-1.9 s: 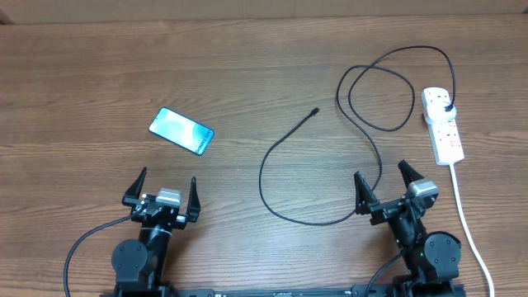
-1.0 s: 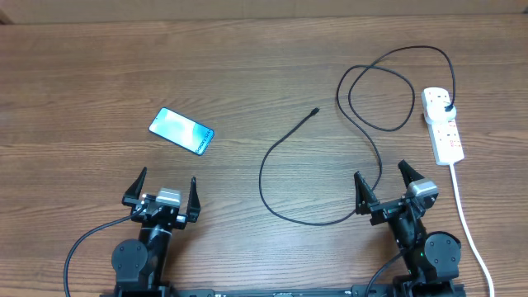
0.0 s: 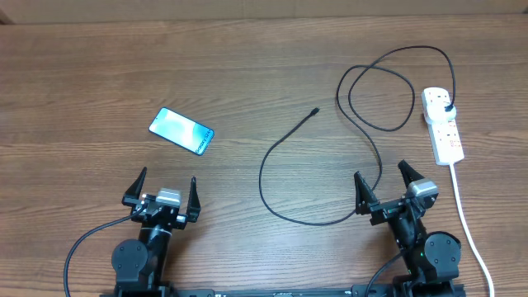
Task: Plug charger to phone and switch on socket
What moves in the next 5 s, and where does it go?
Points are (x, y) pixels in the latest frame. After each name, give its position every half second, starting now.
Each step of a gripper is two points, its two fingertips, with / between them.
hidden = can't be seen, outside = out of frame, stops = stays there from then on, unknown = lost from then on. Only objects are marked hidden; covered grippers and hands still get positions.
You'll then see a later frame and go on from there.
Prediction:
robot's left gripper: (147, 170)/(192, 179) (147, 170)/(192, 179) (147, 170)/(192, 179) (146, 169)/(189, 180) (146, 161)/(194, 173) (172, 137)/(212, 156) (189, 132)/(225, 142) (185, 120)/(226, 129) (188, 120)/(229, 130) (188, 121)/(228, 128) (178, 95)/(222, 99)

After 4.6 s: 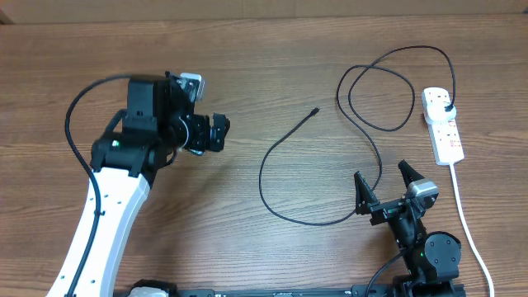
robot's left gripper: (186, 118)/(227, 124) (178, 88)/(222, 93) (181, 86)/(224, 89) (185, 85)/(228, 87) (184, 97)/(226, 87) (177, 112)/(216, 90) (182, 117)/(218, 97) (180, 106)/(217, 85) (170, 120)/(202, 94) (170, 136)/(196, 109) (162, 138)/(184, 112)

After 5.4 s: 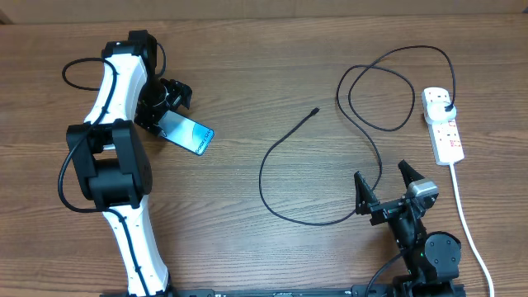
blue-screen smartphone: (182, 131) (182, 131) (182, 131) (206, 129) (218, 128) (223, 130) (226, 130) (226, 131) (223, 137) (224, 117) (233, 116)
robot's left gripper: (166, 135)/(187, 108) (174, 143)/(194, 117) (177, 146)/(195, 124) (195, 136)/(222, 125) (204, 134)/(233, 132) (211, 133)/(243, 136) (211, 127)/(245, 132) (214, 126)/(242, 130) (209, 134)/(236, 135) (212, 116)/(240, 113) (221, 116)/(248, 107)

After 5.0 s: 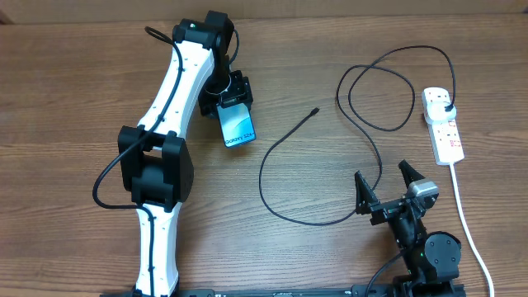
blue-screen smartphone: (233, 116) (238, 117) (243, 115) (247, 109) (247, 105) (242, 109) (233, 112) (217, 117) (205, 120) stops
robot's left gripper: (221, 116)/(248, 107) (226, 118)/(252, 106) (235, 125)/(257, 105) (247, 121)/(262, 93) (247, 116)/(260, 86) (247, 116)/(259, 87) (217, 127)/(237, 105) (194, 128)/(216, 110) stops
robot's right gripper: (358, 174)/(400, 162) (358, 174)/(400, 162) (358, 174)/(400, 162) (358, 174)/(400, 162) (358, 174)/(400, 162) (360, 173)/(402, 162) (367, 169)/(408, 164) (359, 172)/(392, 173) (349, 145)/(383, 152) (335, 103)/(365, 101) (326, 74)/(349, 88)

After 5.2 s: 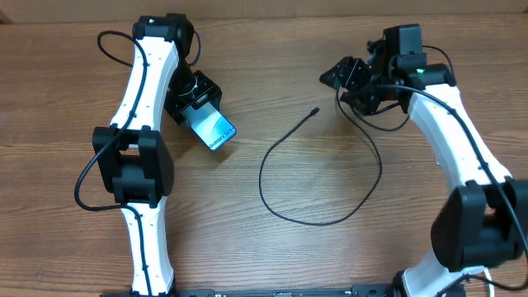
blue-screen smartphone: (205, 120) (206, 120) (208, 120) (214, 119) (228, 112) (236, 108) (239, 106) (241, 106) (246, 106) (253, 109) (262, 113)
robot's left gripper: (193, 128)/(216, 110) (193, 128)/(216, 110) (195, 128)/(218, 110) (203, 128)/(224, 108) (225, 123)/(242, 99) (232, 120)/(247, 93) (235, 118)/(249, 92) (238, 118)/(251, 90) (242, 117)/(255, 89) (243, 117)/(256, 89) (242, 122)/(260, 83)
robot's right gripper: (323, 81)/(342, 96) (324, 88)/(337, 102) (321, 94)/(334, 108) (321, 95)/(335, 108) (318, 100)/(331, 112) (325, 87)/(339, 97) (282, 99)/(297, 106) (263, 105)/(280, 111) (250, 111)/(267, 116) (256, 108)/(265, 110) (258, 108)/(262, 109)

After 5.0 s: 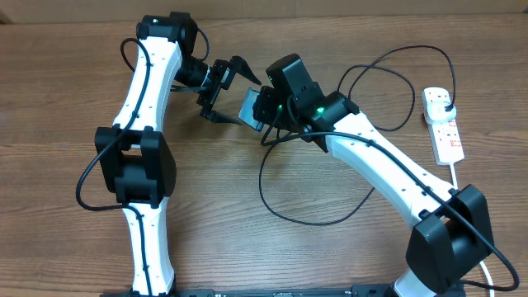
blue-screen smartphone: (262, 113) (279, 93) (302, 59) (294, 41) (287, 38) (285, 39) (283, 40) (272, 46) (232, 68) (231, 74) (230, 75)
robot's left gripper: (242, 122)/(260, 83) (244, 104)/(264, 70) (261, 70)/(272, 41) (265, 50)/(272, 21) (282, 43)/(287, 17) (284, 37)/(287, 22) (285, 31)/(286, 28) (278, 33)/(278, 32) (236, 55)/(236, 54) (234, 61)/(234, 61) (234, 62)/(234, 62)
robot's right gripper: (258, 108)/(262, 109) (294, 91)/(294, 91) (312, 55)/(312, 55) (316, 42)/(316, 42) (297, 46)/(297, 46) (294, 47)/(294, 47) (293, 47)/(293, 48) (290, 42)/(297, 66) (321, 74)/(338, 91) (310, 104)/(320, 114) (306, 110)/(315, 120)

